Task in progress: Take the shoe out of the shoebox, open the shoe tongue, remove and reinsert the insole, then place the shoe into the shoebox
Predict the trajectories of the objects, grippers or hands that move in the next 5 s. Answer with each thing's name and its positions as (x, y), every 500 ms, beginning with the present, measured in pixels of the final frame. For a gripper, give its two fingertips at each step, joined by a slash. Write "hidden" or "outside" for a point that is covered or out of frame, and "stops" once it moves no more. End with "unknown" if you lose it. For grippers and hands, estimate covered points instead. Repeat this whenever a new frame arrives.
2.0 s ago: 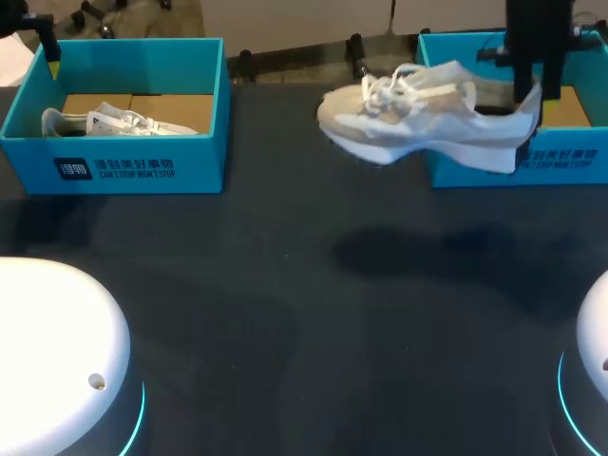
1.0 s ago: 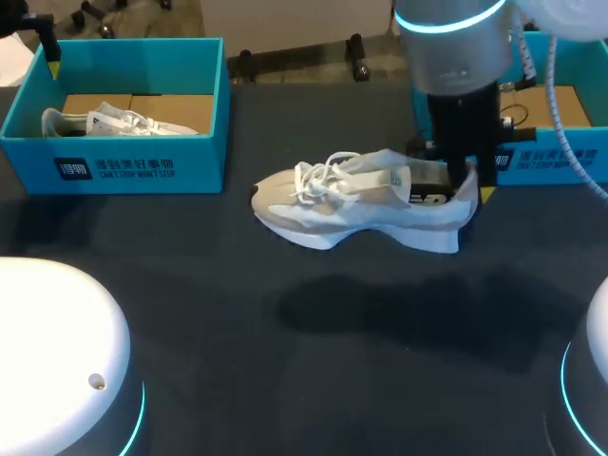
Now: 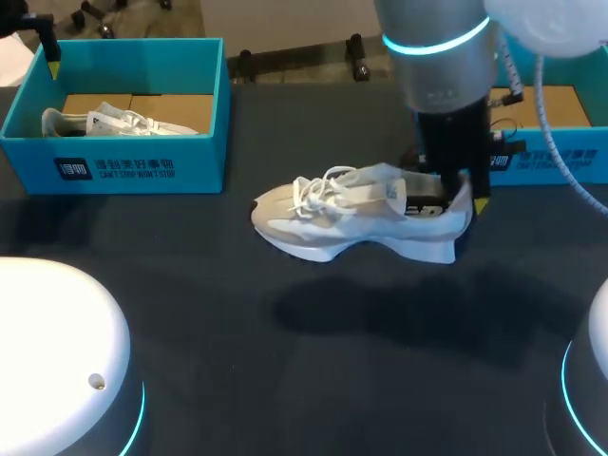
white and beige sneaker: (361, 215) (341, 248) (327, 271) (319, 288) (322, 289) stops
robot's right gripper: (467, 212)/(475, 211) (438, 240)/(445, 239) (416, 260)/(422, 259) (405, 274)/(410, 273) (404, 276)/(413, 274) (395, 273)/(418, 270) (361, 261)/(410, 241) (362, 254)/(410, 227) (364, 238)/(408, 208) (379, 244)/(403, 201) (395, 252)/(398, 208)

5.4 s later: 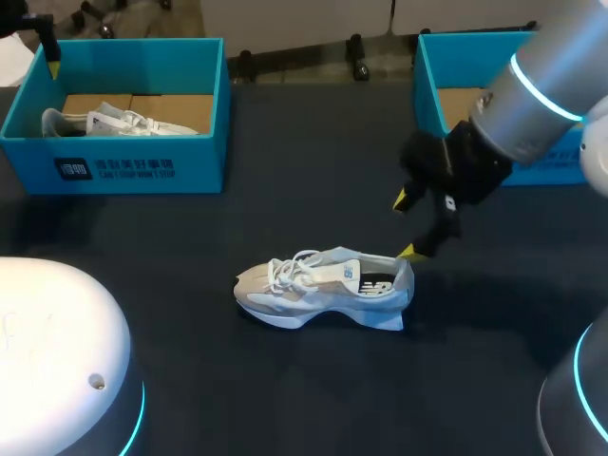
robot's right gripper: (406, 257)/(400, 214) (430, 264)/(419, 216) (439, 274)/(427, 225) (448, 274)/(437, 225) (448, 298)/(438, 249) (448, 307)/(445, 261) (449, 309)/(446, 263) (424, 316)/(425, 271) (406, 319)/(407, 275) (388, 319)/(389, 275) (378, 317)/(378, 278)

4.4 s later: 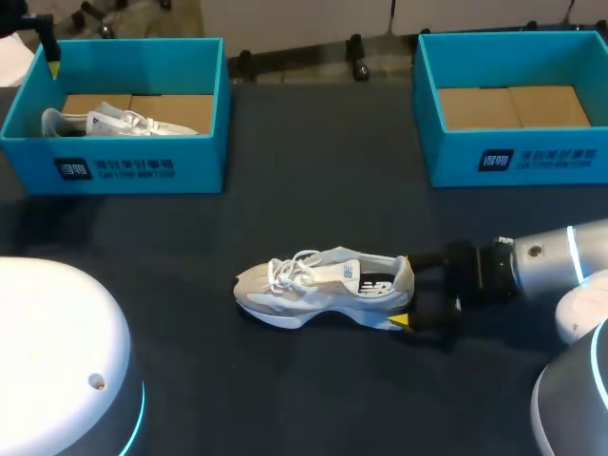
robot's left gripper: (51, 75)/outside (51, 75)/outside (51, 75)/outside (51, 75)/outside (51, 75)/outside (51, 75)/outside (58, 70)/(7, 87) (70, 73)/(35, 98) (92, 83)/(85, 114) (92, 83)/(87, 114) (99, 93)/(109, 119)
robot's right gripper: (391, 319)/(392, 276) (379, 320)/(380, 277) (375, 309)/(374, 272) (376, 302)/(374, 265) stops

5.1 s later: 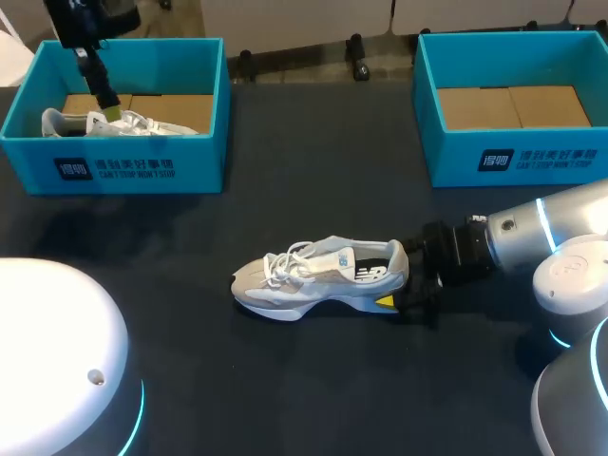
robot's left gripper: (99, 95)/(115, 119) (115, 119)/(154, 133) (142, 156)/(194, 163) (180, 186)/(234, 192) (217, 209)/(271, 214) (231, 220)/(285, 223) (231, 220)/(285, 225) (269, 229)/(321, 240) (302, 228)/(351, 243) (315, 235)/(363, 252) (319, 241)/(365, 259)

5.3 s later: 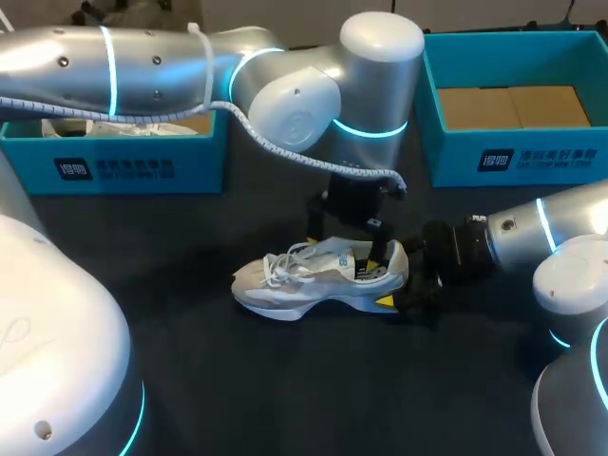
robot's left gripper: (319, 250)/(365, 267) (309, 258)/(357, 272) (283, 252)/(333, 262) (281, 258)/(313, 262) (298, 257)/(301, 257) (271, 252)/(274, 252) (249, 265)/(251, 265) (241, 278)/(246, 278) (223, 275)/(257, 274) (223, 248)/(272, 253) (245, 207)/(285, 230)

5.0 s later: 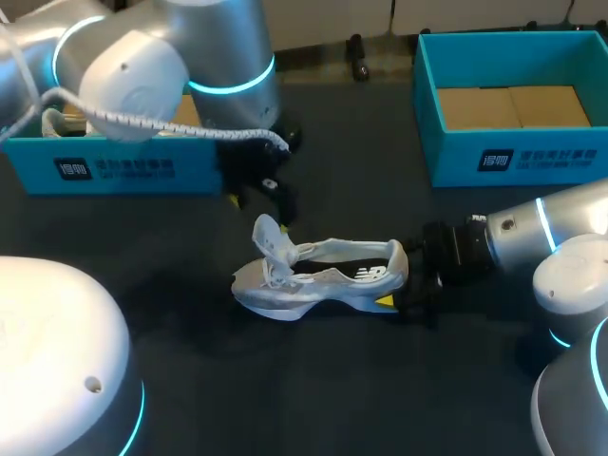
robot's left gripper: (245, 207)/(285, 230) (281, 178)/(307, 209) (306, 196)/(311, 208) (310, 199)/(310, 199) (310, 199)/(310, 199) (310, 200)/(310, 201) (306, 214)/(306, 215) (301, 238)/(301, 239) (309, 254)/(309, 255) (311, 253)/(311, 254) (337, 251)/(337, 252)

